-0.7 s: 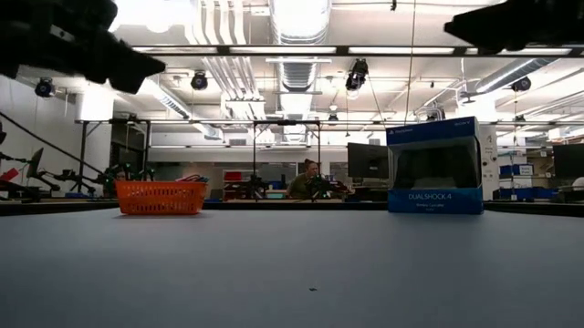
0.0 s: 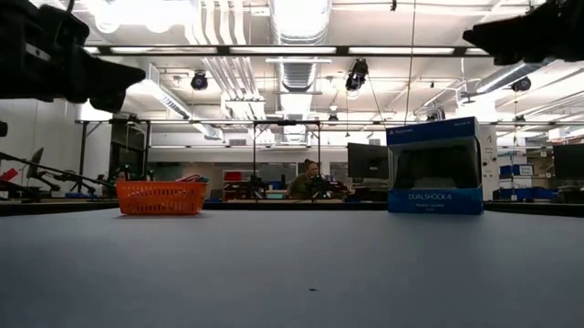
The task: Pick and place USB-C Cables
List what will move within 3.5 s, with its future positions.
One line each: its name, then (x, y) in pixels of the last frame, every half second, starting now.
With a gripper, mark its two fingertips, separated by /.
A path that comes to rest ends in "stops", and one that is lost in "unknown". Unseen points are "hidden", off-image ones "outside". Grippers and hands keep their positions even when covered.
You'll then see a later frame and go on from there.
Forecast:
robot's left gripper: (144, 79)/(143, 78) (146, 88)/(145, 88) (147, 95)/(146, 94) stops
robot's right gripper: (478, 48)/(469, 51) (465, 78)/(461, 79) (461, 86)/(460, 87) stops

